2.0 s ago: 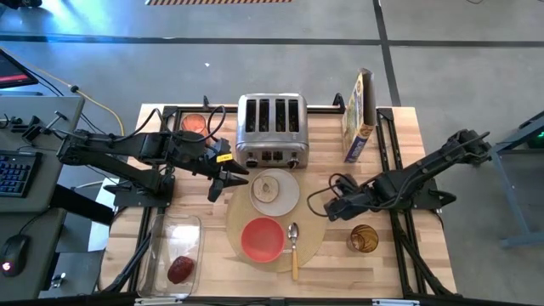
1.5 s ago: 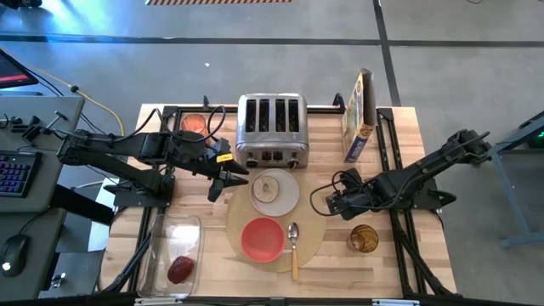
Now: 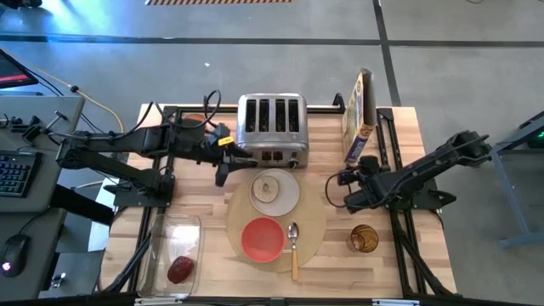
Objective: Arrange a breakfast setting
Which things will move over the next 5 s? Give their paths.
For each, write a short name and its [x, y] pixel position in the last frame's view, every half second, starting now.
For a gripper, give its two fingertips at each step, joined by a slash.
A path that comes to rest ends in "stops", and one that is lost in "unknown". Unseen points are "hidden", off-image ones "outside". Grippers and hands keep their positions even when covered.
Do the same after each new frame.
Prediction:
cereal box: [359, 116] [359, 116] [360, 115] [358, 113] [358, 109] [357, 109] [357, 107] [358, 102] [357, 96] [355, 89] [351, 95]
robot's left gripper: [252, 156]/[252, 163] [251, 150]/[253, 157] [251, 144]/[253, 150] [250, 139]/[252, 145] [250, 138]/[252, 144] [250, 138]/[252, 144] [250, 139]/[252, 144] [250, 139]/[252, 145] [250, 139]/[252, 145] [250, 140]/[251, 146] [248, 143]/[250, 149]
robot's right gripper: [347, 164]/[360, 163] [348, 159]/[361, 159] [348, 150]/[361, 151] [348, 142]/[361, 142] [349, 137]/[361, 137] [353, 139]/[353, 139] [353, 138]/[353, 138] [355, 136]/[355, 136] [359, 132]/[359, 132] [359, 125]/[359, 125] [361, 130]/[361, 130]

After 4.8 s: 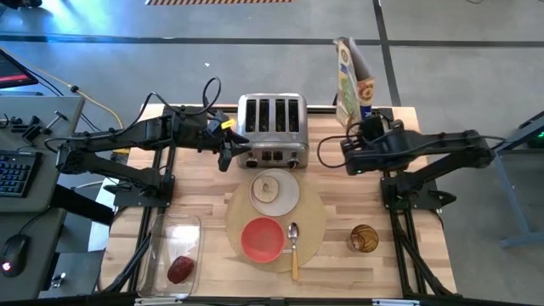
cereal box: [354, 89] [347, 104] [338, 119] [325, 145] [312, 170] [299, 196] [295, 203] [293, 206] [296, 203] [298, 200] [299, 197]
robot's left gripper: [248, 142]/[250, 148] [249, 143]/[250, 150] [249, 146]/[250, 152] [243, 138]/[245, 144] [224, 125]/[225, 131] [218, 126]/[220, 131] [217, 130]/[219, 136] stops
robot's right gripper: [360, 126]/[360, 126] [360, 133]/[360, 133] [359, 144]/[359, 144] [353, 167]/[353, 167] [350, 184]/[350, 184] [341, 188]/[341, 188] [338, 190]/[338, 190] [331, 192]/[331, 192] [328, 185]/[328, 185] [321, 180]/[321, 180] [318, 175]/[318, 175]

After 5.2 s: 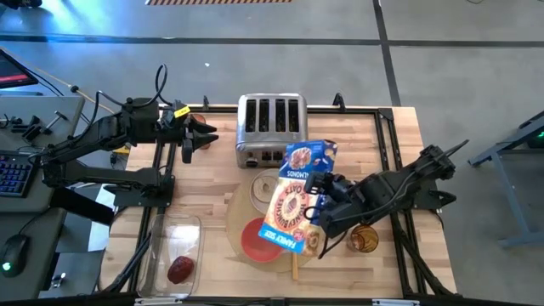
cereal box: [300, 196] [297, 190] [292, 191] [287, 194] [285, 197] [285, 197] [285, 198] [286, 200] [286, 196] stops
robot's right gripper: [316, 176]/[316, 176] [314, 172]/[314, 172] [307, 170]/[307, 170] [299, 176]/[299, 176] stops

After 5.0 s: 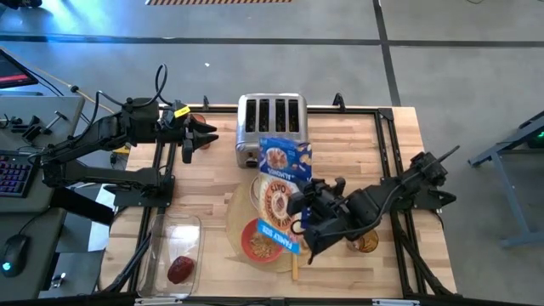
cereal box: [286, 194] [287, 193] [286, 196] [286, 198] [288, 200] [293, 205] [293, 206] [293, 192] [294, 161] [299, 122] [314, 88]
robot's right gripper: [297, 179]/[297, 179] [297, 180]/[297, 180] [299, 180]/[299, 180] [299, 181]/[299, 181] [300, 182]/[300, 182] [310, 185]/[310, 185] [314, 189]/[314, 189] [323, 179]/[323, 179] [330, 163]/[330, 163] [337, 133]/[337, 133] [343, 115]/[343, 115]

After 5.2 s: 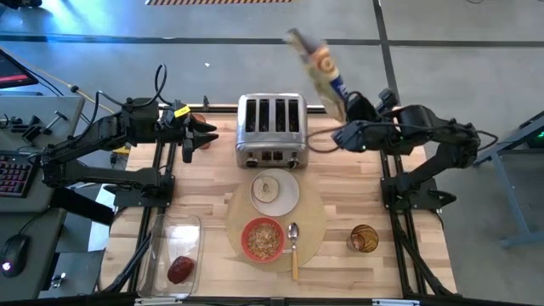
cereal box: [322, 78] [340, 65] [354, 77] [360, 95] [349, 105] [352, 106] stops
robot's right gripper: [346, 107]/[346, 107] [352, 100]/[352, 100] [354, 112]/[354, 112] [357, 125]/[357, 125] [349, 136]/[349, 136] [350, 138]/[350, 138] [348, 140]/[348, 140] [347, 143]/[347, 143] [346, 145]/[346, 145] [349, 148]/[349, 148] [345, 149]/[351, 150]

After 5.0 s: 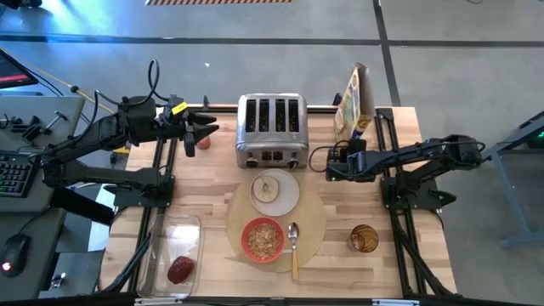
robot's left gripper: [217, 120]/[219, 126] [217, 120]/[219, 126] [217, 120]/[219, 126] [217, 120]/[219, 126] [217, 120]/[219, 126] [218, 120]/[220, 126] [212, 147]/[214, 151] [199, 174]/[202, 177] [186, 194]/[189, 198] [184, 203]/[187, 207] [187, 217]/[191, 222]
robot's right gripper: [345, 149]/[351, 150] [339, 154]/[348, 155] [330, 160]/[339, 160] [313, 168]/[321, 164] [297, 185]/[302, 176] [296, 188]/[301, 179] [294, 186]/[298, 177] stops

